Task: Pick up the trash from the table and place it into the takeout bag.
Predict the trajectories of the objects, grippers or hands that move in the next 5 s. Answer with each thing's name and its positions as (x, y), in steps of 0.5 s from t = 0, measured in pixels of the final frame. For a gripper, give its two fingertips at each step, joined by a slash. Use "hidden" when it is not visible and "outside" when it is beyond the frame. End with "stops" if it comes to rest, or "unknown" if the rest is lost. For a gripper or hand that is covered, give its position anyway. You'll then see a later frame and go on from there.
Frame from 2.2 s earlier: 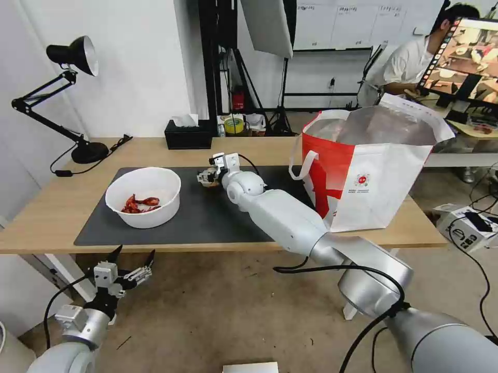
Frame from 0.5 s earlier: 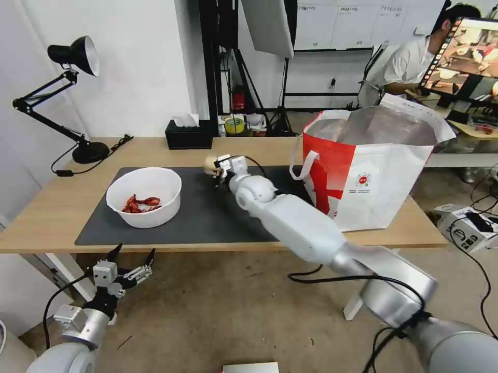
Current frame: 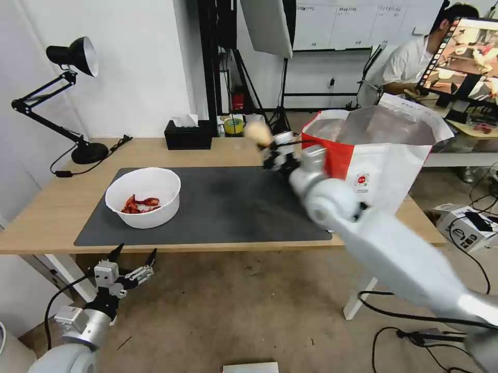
beige rounded food scrap: (258, 134) (327, 100) (354, 100) (363, 98) hidden hidden hidden hidden hidden hidden hidden
robot's right gripper: (261, 141)/(260, 141) (330, 107)/(329, 108) (351, 110)/(349, 110) (368, 109)/(350, 109) (377, 112)/(340, 112) (376, 111)/(337, 113) (352, 113)/(315, 117) (326, 155)/(292, 167) (331, 213)/(296, 223) (333, 250)/(299, 256) (330, 251)/(295, 257)

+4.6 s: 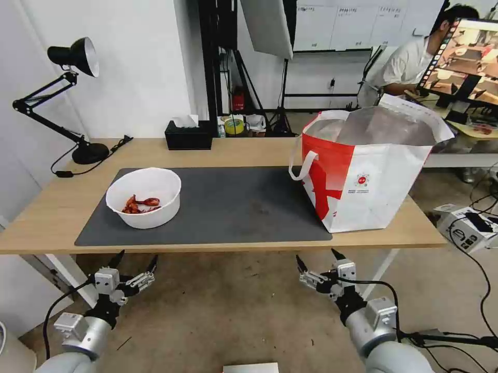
white bowl with crayfish shells: (143, 197) (143, 197) (143, 197) (143, 197) (143, 197) (143, 197) (143, 197) (143, 197) (143, 197) (145, 197) (162, 192)
robot's left gripper: (122, 253)/(156, 257) (119, 253)/(154, 257) (120, 253)/(155, 257) (119, 251)/(155, 256) (90, 214)/(128, 216) (96, 192)/(131, 191) (99, 198)/(132, 194) (96, 206)/(128, 197) (102, 208)/(128, 200) (110, 208)/(120, 205) (134, 188)/(134, 188)

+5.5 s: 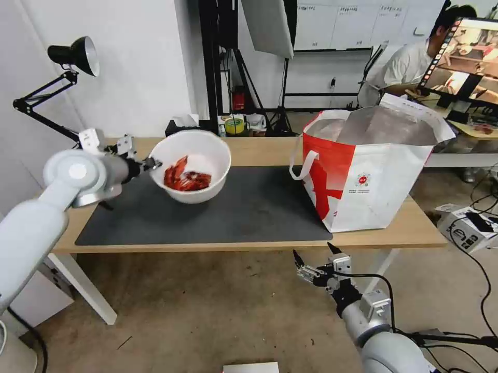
white bowl with crayfish shells: (190, 166) (239, 129) (294, 91) (323, 90) (353, 89) (356, 97) (359, 117) hidden hidden hidden hidden
robot's left gripper: (163, 161)/(163, 161) (210, 122)/(210, 122) (256, 89)/(256, 89) (286, 85)/(286, 85) (313, 90)/(313, 89) (312, 97)/(312, 97) (318, 102)/(318, 102) (322, 123)/(336, 123) (297, 105)/(332, 104) (240, 120)/(271, 120) (199, 138)/(229, 138)

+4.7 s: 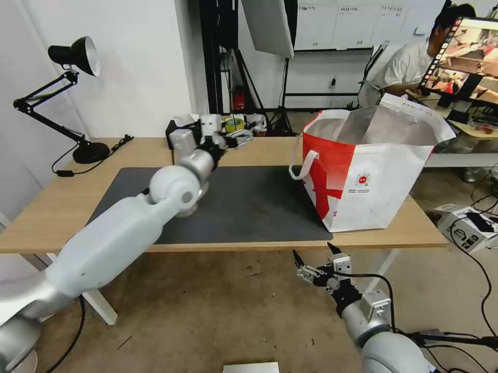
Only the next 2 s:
robot's left gripper: (224, 124)/(254, 123) (182, 143)/(212, 144) (144, 169)/(178, 177) (115, 209)/(151, 214) (100, 238)/(138, 240)

